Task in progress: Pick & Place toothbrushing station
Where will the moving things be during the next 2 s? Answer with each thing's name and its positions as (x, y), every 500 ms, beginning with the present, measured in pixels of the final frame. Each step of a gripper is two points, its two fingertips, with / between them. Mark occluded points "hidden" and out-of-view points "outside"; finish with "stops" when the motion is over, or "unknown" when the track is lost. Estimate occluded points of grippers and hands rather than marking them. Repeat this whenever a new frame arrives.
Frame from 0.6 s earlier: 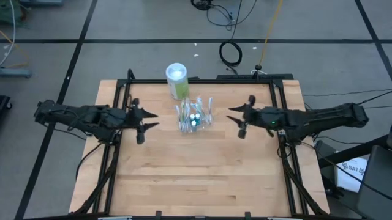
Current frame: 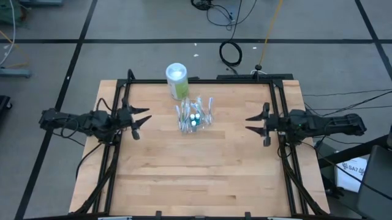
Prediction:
robot's left gripper: (151, 110)/(153, 116) (147, 109)/(150, 115) (149, 112)/(152, 117) (153, 120)/(154, 126) (153, 122)/(154, 128)

